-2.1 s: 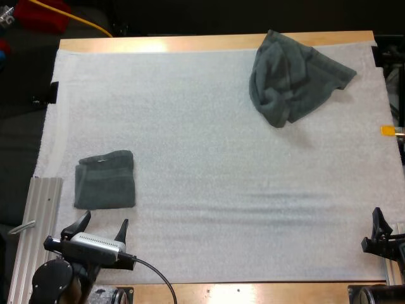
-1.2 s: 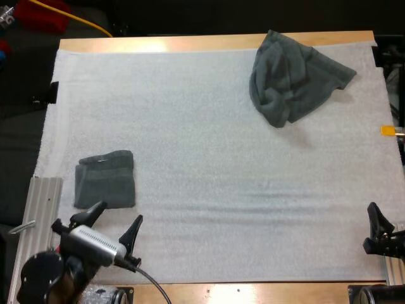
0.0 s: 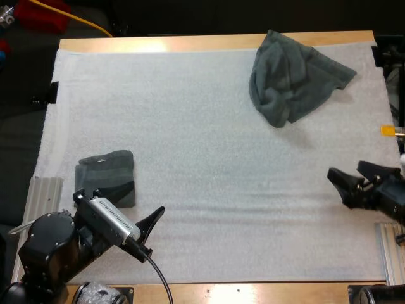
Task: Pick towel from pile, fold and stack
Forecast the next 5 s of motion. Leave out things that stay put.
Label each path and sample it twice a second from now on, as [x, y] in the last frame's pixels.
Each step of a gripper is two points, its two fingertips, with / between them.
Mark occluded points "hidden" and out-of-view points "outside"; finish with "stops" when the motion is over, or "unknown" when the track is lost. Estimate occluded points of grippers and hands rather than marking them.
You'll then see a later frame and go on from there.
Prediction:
dark gray towel: [271, 85] [271, 85] [271, 85] [271, 86] [272, 87] [274, 87] [282, 99] [292, 144] [300, 163] [289, 176] [267, 178]
robot's right gripper: [332, 175]/[363, 159] [304, 144]/[332, 134] [289, 127]/[315, 124] [278, 112]/[302, 112] [274, 105]/[292, 108] [278, 100]/[278, 100] [292, 94]/[292, 93] [295, 113]/[296, 113] [311, 142]/[311, 142] [304, 150]/[304, 149] [242, 182]/[242, 181]

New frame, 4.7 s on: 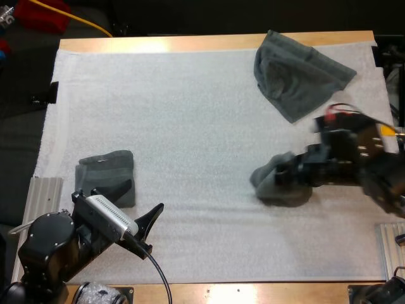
dark gray towel: [283, 181] [257, 176] [234, 173] [226, 179] [221, 184] stops
robot's left gripper: [135, 183]/[163, 203] [135, 183]/[163, 203] [135, 183]/[163, 203] [135, 183]/[163, 203] [137, 187]/[165, 206] [148, 219]/[171, 235] [148, 238]/[172, 244] [149, 239]/[172, 245] stops
robot's right gripper: [281, 162]/[281, 162] [222, 173]/[223, 173] [197, 166]/[197, 165] [177, 190]/[191, 173] [191, 178]/[211, 156] [231, 179]/[256, 156] [264, 155]/[293, 138] [276, 174]/[303, 166] [266, 180]/[288, 180] [261, 181]/[279, 184] [267, 181]/[273, 182]

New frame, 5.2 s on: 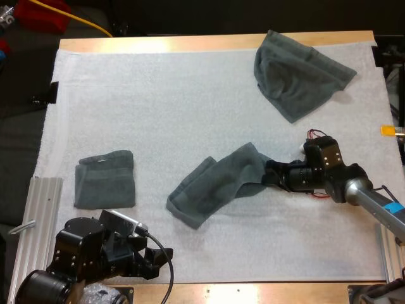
dark gray towel: [220, 183] [222, 187] [224, 190] [225, 191] [225, 191] [225, 191] [226, 190] [233, 189] [239, 192] [238, 201] [233, 226]
robot's left gripper: [151, 241]/[174, 247] [159, 241]/[180, 248] [167, 236]/[188, 236] [189, 231]/[209, 230] [197, 223]/[217, 217] [196, 232]/[216, 224] [205, 229]/[206, 228] [211, 205]/[212, 205] [214, 191]/[215, 191] [199, 198]/[200, 198] [191, 227]/[192, 227]
robot's right gripper: [268, 178]/[269, 179] [271, 170]/[272, 170] [284, 188]/[284, 188] [284, 189]/[285, 189] [284, 189]/[285, 189] [284, 189]/[284, 189] [284, 189]/[284, 189] [292, 186]/[292, 185] [288, 178]/[288, 178] [294, 181]/[294, 181] [282, 208]/[283, 208]

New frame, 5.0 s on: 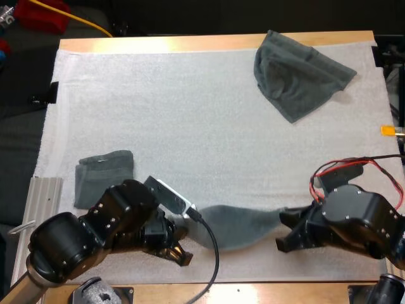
dark gray towel: [233, 226] [237, 237] [242, 230] [237, 218] [233, 205] [228, 195] [225, 190] stops
robot's left gripper: [191, 227]/[192, 227] [193, 237]/[194, 238] [201, 208]/[202, 208] [202, 177]/[203, 177] [203, 153]/[204, 153] [190, 135]/[190, 134] [185, 136]/[194, 119] [183, 133]/[193, 121] [157, 161]/[176, 156] [142, 184]/[164, 183] [135, 218]/[158, 218]
robot's right gripper: [282, 208]/[283, 208] [286, 219]/[286, 219] [280, 184]/[281, 184] [270, 163]/[271, 163] [268, 150]/[269, 150] [270, 140]/[271, 140] [258, 130]/[276, 136] [266, 130]/[288, 129] [281, 153]/[305, 147] [275, 188]/[300, 175] [290, 210]/[318, 197]

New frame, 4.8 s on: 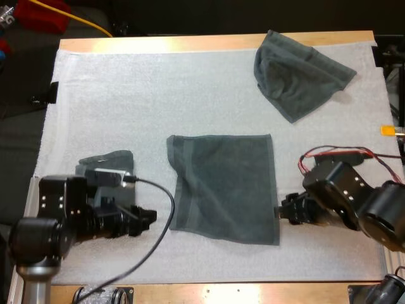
robot's left gripper: [135, 205]/[158, 204] [132, 227]/[157, 230] [126, 226]/[151, 229] [126, 226]/[152, 228] [130, 227]/[155, 229] [130, 227]/[155, 229] [131, 225]/[156, 227] [134, 212]/[158, 215] [152, 220]/[173, 221] [160, 220]/[179, 218] [171, 222]/[189, 216]
robot's right gripper: [283, 203]/[310, 190] [299, 226]/[327, 215] [280, 236]/[305, 229] [270, 240]/[291, 240] [271, 238]/[290, 242] [263, 234]/[282, 239] [264, 235]/[277, 239] [274, 239]/[274, 239] [277, 242]/[277, 242] stops

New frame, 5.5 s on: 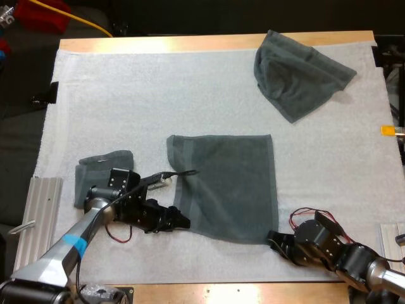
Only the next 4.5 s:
dark gray towel: [225, 188] [223, 193] [222, 197] [220, 196] [221, 185] [221, 178] [220, 174] stops
robot's left gripper: [179, 223]/[195, 216] [186, 225]/[187, 225] [182, 244]/[182, 244] [185, 244]/[185, 244] [188, 198]/[188, 198] [186, 164]/[186, 163] [185, 160]/[185, 160] [180, 157]/[180, 157] [173, 146]/[192, 141] [163, 146]/[184, 144]
robot's right gripper: [277, 243]/[278, 243] [277, 243]/[277, 243] [278, 236]/[278, 236] [270, 233]/[271, 233] [264, 192]/[264, 192] [270, 161]/[270, 161] [275, 155]/[275, 155] [276, 145]/[277, 145] [264, 143]/[281, 147] [274, 155]/[294, 155]

